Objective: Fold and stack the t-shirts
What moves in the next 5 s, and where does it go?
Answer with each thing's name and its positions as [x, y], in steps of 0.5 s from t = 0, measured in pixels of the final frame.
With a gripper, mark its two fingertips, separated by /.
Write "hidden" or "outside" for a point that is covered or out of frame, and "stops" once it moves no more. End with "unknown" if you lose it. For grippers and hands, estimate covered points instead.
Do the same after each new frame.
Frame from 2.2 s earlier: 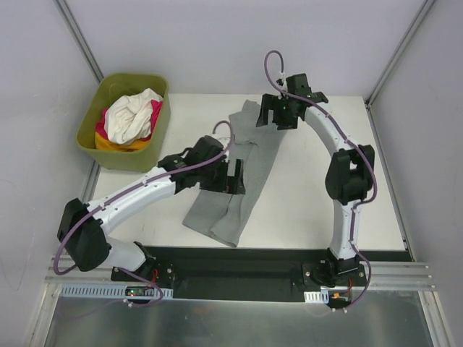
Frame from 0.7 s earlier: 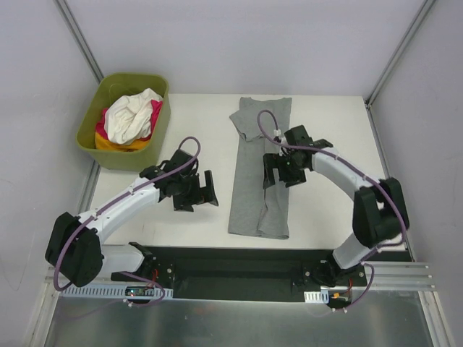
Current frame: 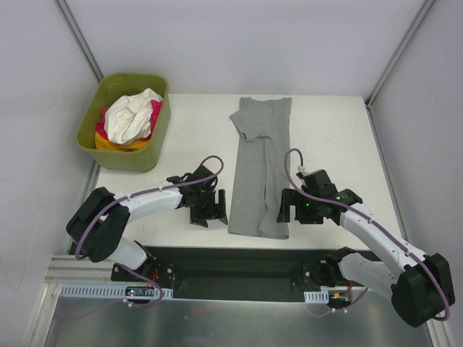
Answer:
grey t-shirt: [261, 167] [261, 167] [261, 167] [260, 173] [258, 170] [259, 158] [259, 152] stops
robot's left gripper: [208, 225]/[227, 222] [224, 231]/[235, 230] [232, 231]/[233, 231] [229, 234]/[230, 234] [228, 230]/[228, 230] [235, 181]/[235, 181] [238, 151]/[239, 151] [237, 145]/[239, 145] [223, 152]/[245, 149] [199, 182]/[222, 177] [174, 203]/[197, 194]
robot's right gripper: [278, 220]/[300, 222] [278, 225]/[301, 227] [277, 233]/[294, 235] [283, 243]/[283, 243] [277, 232]/[277, 232] [283, 196]/[283, 196] [284, 161]/[284, 161] [286, 150]/[287, 150] [275, 151]/[295, 155] [255, 194]/[271, 180] [254, 204]/[264, 187]

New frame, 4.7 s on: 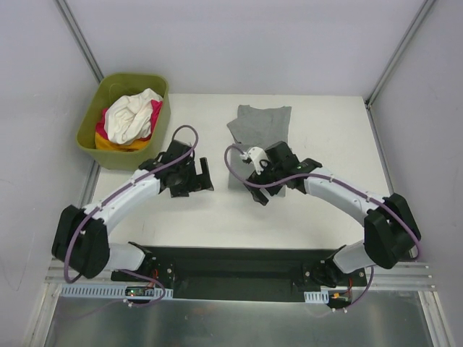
grey t-shirt: [260, 151] [260, 151] [258, 161] [248, 192] [249, 188] [253, 180] [258, 174] [259, 173] [259, 172] [262, 176] [264, 179]
robot's left gripper: [188, 194]/[212, 188] [167, 205]/[190, 194] [161, 206]/[184, 194] [159, 205]/[182, 193] [158, 202]/[181, 190] [161, 197]/[185, 186] [174, 193]/[196, 182] [216, 169]/[237, 164] [232, 182]/[252, 177] [244, 193]/[264, 191] [238, 172]/[260, 171]
robot's right gripper: [254, 199]/[268, 181] [256, 199]/[264, 186] [257, 200]/[257, 200] [240, 220]/[240, 220] [250, 183]/[250, 183] [266, 157]/[266, 157] [273, 150]/[278, 149] [262, 145]/[279, 148] [261, 156]/[278, 164] [267, 143]/[286, 146] [284, 157]/[306, 161]

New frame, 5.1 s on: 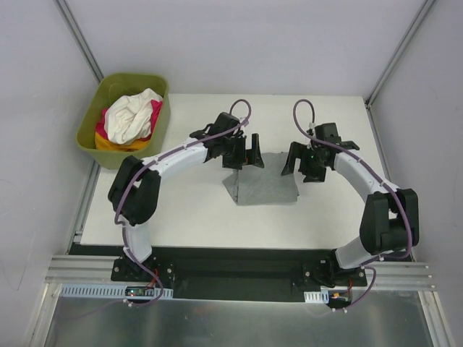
grey t-shirt: [264, 179] [264, 179] [264, 179] [264, 179] [263, 179] [263, 180] [263, 183] [256, 187] [256, 186] [258, 185] [263, 183]
robot's left gripper: [243, 168]/[264, 166] [242, 179]/[263, 176] [226, 178]/[248, 176] [232, 183]/[247, 181] [240, 182]/[240, 182] [246, 173]/[247, 173] [241, 184]/[241, 184] [228, 188]/[240, 186] [222, 191]/[240, 189] [236, 194]/[243, 193] [247, 185]/[248, 185]

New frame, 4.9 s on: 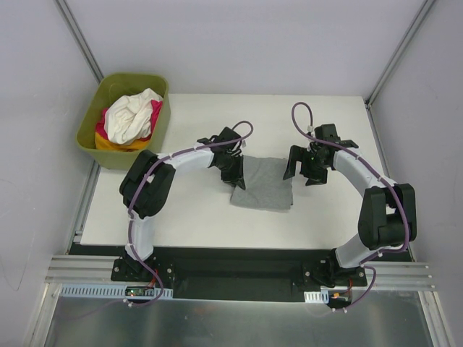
grey t-shirt: [263, 184] [265, 182] [256, 182] [256, 182] [256, 182] [257, 183] [265, 186] [275, 189] [275, 189] [275, 190] [313, 198]
robot's left gripper: [244, 188]/[245, 188] [247, 184]/[248, 184] [234, 189]/[240, 188] [226, 182]/[241, 179] [223, 189]/[237, 186] [233, 186]/[237, 185] [243, 192]/[247, 191] [247, 194]/[258, 192] [230, 195]/[248, 190] [208, 185]/[228, 180] [200, 181]/[222, 176]
robot's right gripper: [285, 178]/[306, 183] [286, 177]/[307, 182] [286, 178]/[307, 183] [272, 173]/[293, 176] [263, 174]/[283, 176] [255, 175]/[274, 178] [268, 189]/[286, 196] [276, 188]/[294, 196] [265, 181]/[284, 182] [252, 183]/[271, 187] [289, 186]/[309, 192]

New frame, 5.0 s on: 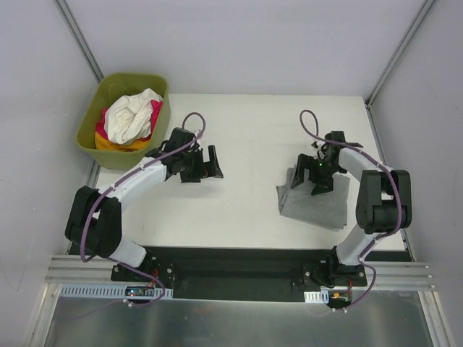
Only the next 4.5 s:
grey t-shirt: [315, 198] [325, 202] [326, 202] [339, 201] [349, 202] [351, 202] stops
robot's left gripper: [200, 180]/[222, 175] [198, 175]/[220, 171] [194, 177]/[216, 173] [192, 177]/[214, 171] [191, 176]/[213, 170] [188, 173]/[210, 168] [187, 172]/[209, 166] [185, 170]/[207, 164] [172, 160]/[196, 153] [155, 159]/[181, 150]
robot's right gripper: [292, 187]/[312, 193] [291, 181]/[314, 181] [263, 199]/[285, 195] [286, 214]/[310, 216] [293, 207]/[317, 210] [295, 198]/[318, 202] [298, 189]/[320, 192] [298, 194]/[321, 198] [301, 150]/[325, 153] [306, 162]/[330, 167]

